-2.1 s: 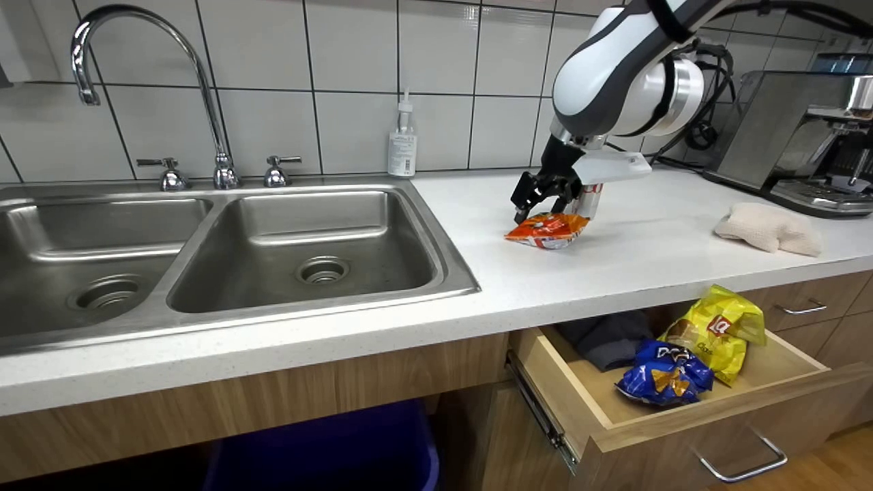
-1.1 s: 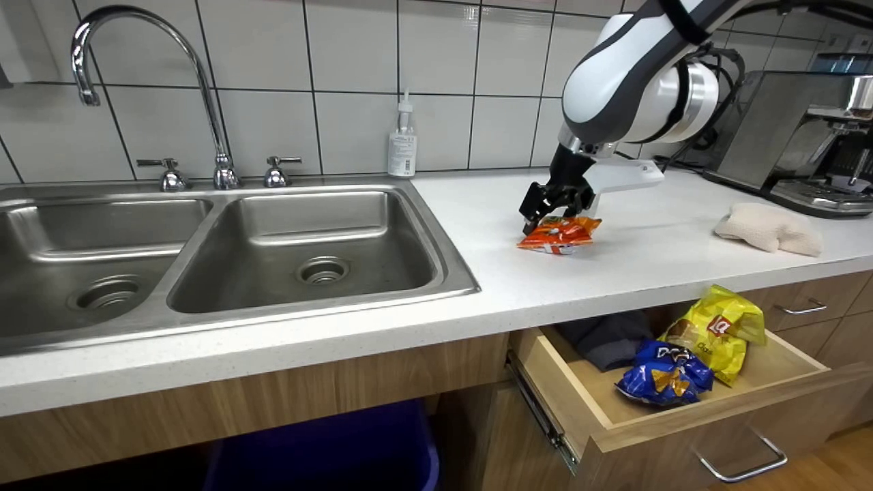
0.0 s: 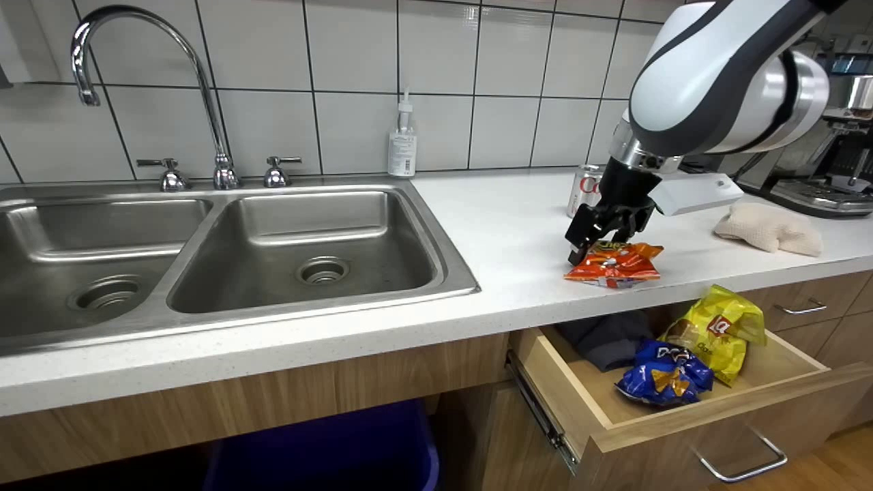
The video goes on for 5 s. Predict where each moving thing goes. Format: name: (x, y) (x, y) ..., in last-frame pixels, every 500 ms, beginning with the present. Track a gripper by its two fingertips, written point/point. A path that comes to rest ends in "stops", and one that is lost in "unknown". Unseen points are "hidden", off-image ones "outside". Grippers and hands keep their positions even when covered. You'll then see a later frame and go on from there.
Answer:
orange Cheetos bag: (615, 265) (609, 326) (613, 367) (634, 391) stops
gripper: (610, 252)/(576, 264) (660, 267)/(624, 283) (692, 255)/(655, 272) (700, 242)/(662, 258) (706, 244)/(667, 260) (706, 245)/(668, 260) (707, 246)/(668, 261) (737, 281)/(693, 297) (765, 306)/(715, 321) (800, 338)/(747, 355) (819, 364)/(769, 386)

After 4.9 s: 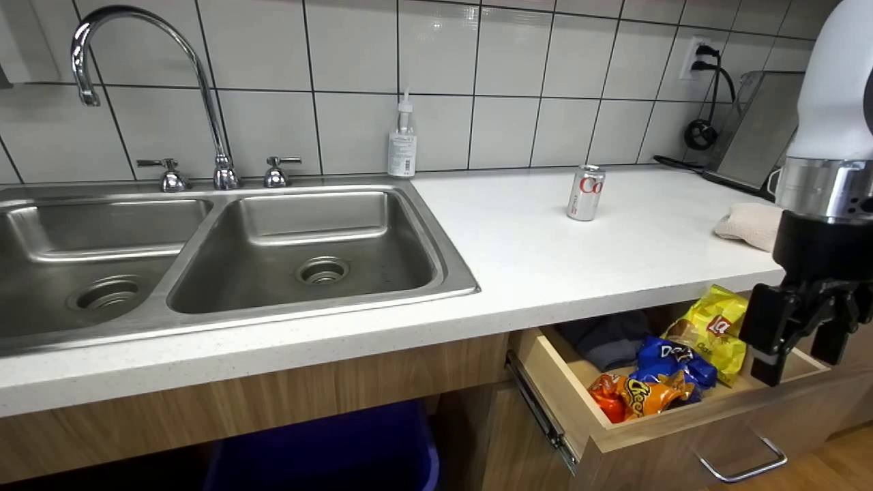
orange Cheetos bag: (638, 396) (638, 396) (638, 395) (634, 392) (626, 381) (622, 377) (615, 370) (609, 363) (600, 355) (587, 341) hidden
wooden drawer: (678, 390) (678, 390) (677, 390) (673, 387) (664, 382) (660, 379) (654, 375) (648, 370) (639, 364) (627, 357) (618, 351)
blue chip bag: (672, 370) (672, 370) (672, 369) (669, 366) (660, 358) (656, 354) (650, 349) (644, 345) (636, 337) (623, 326) hidden
yellow chip bag: (716, 333) (716, 333) (716, 333) (715, 331) (712, 329) (711, 327) (708, 324) (705, 322) (699, 317) hidden hidden
dark grey cloth: (606, 336) (606, 336) (605, 335) (602, 332) (596, 327) (593, 324) (588, 321) (583, 317) hidden hidden hidden
gripper: (818, 359)/(766, 381) (829, 398)/(782, 425) (814, 421)/(768, 450) (782, 424)/(736, 450) (760, 411)/(715, 433) (757, 404)/(711, 426) (757, 400)/(711, 422) (747, 383)/(702, 402) (733, 365)/(688, 383) (715, 350)/(671, 366) (694, 334)/(651, 349)

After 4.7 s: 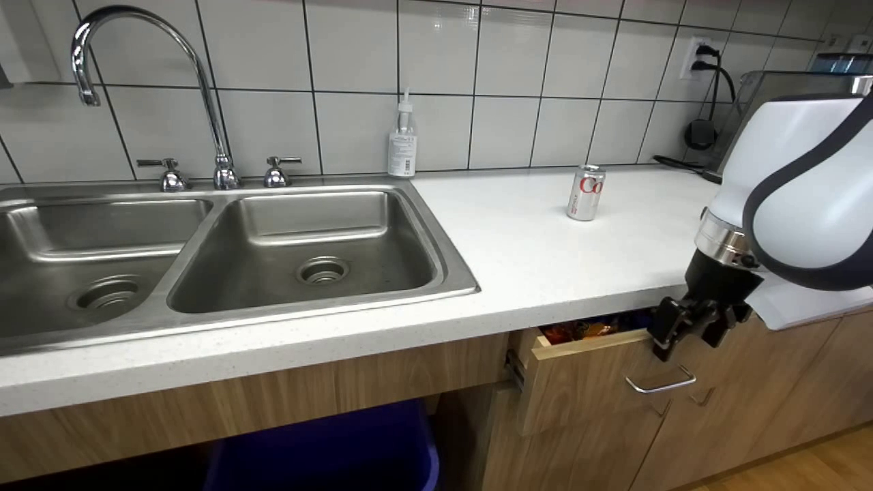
wooden drawer: (622, 353) (615, 349) (608, 345) stops
gripper: (705, 342)/(662, 358) (687, 329)/(645, 343) (684, 325)/(642, 339) (685, 325)/(643, 339) (684, 324)/(642, 337) (682, 322)/(640, 336) (684, 322)/(642, 334) (699, 326)/(653, 335) (727, 338)/(678, 347) (754, 334)/(701, 343) (779, 320)/(724, 329)

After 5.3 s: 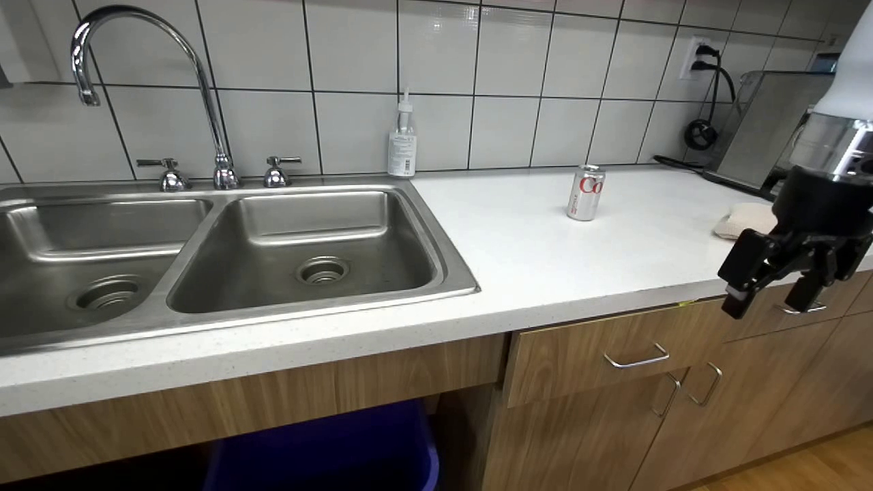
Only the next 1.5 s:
gripper: (790, 307)/(733, 315) (801, 287)/(744, 295) stops

